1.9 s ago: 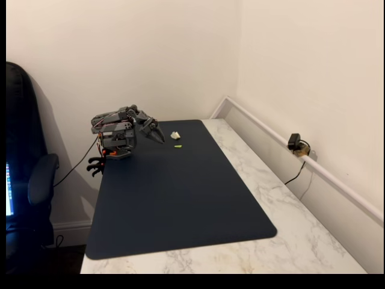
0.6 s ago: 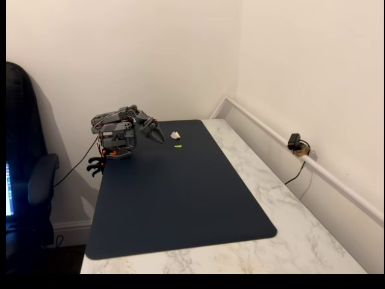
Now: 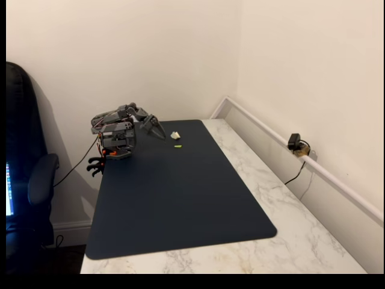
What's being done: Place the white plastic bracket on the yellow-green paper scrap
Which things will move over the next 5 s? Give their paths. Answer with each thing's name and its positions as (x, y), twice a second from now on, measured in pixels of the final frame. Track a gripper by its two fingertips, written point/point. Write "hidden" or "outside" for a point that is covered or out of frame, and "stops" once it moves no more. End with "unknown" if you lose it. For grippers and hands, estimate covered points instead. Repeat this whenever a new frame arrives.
grey robot gripper: (164, 140)/(165, 138) (165, 121)/(167, 119) (161, 121)/(162, 119) (169, 122)/(171, 120) (169, 123)/(176, 117) (169, 132)/(177, 125) (171, 136)/(178, 130) (173, 138)/(179, 133) (173, 140)/(177, 135) (170, 140)/(174, 135) (171, 132)/(176, 128)

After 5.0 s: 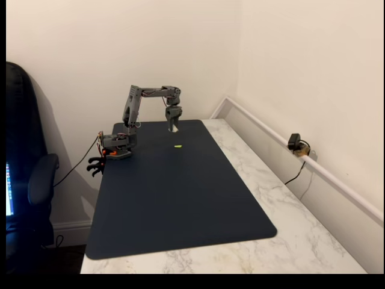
white plastic bracket: (173, 128) (177, 129) (177, 134) (177, 140) (177, 144) stops
grey robot gripper: (171, 132)/(176, 128) (174, 132)/(180, 128) (174, 138)/(180, 133) (174, 144)/(180, 139) (173, 146)/(182, 141) (173, 137)/(178, 133) (171, 127)/(173, 125) (171, 125)/(173, 123) (167, 130)/(168, 128) (164, 135)/(165, 133) (160, 141)/(162, 139)

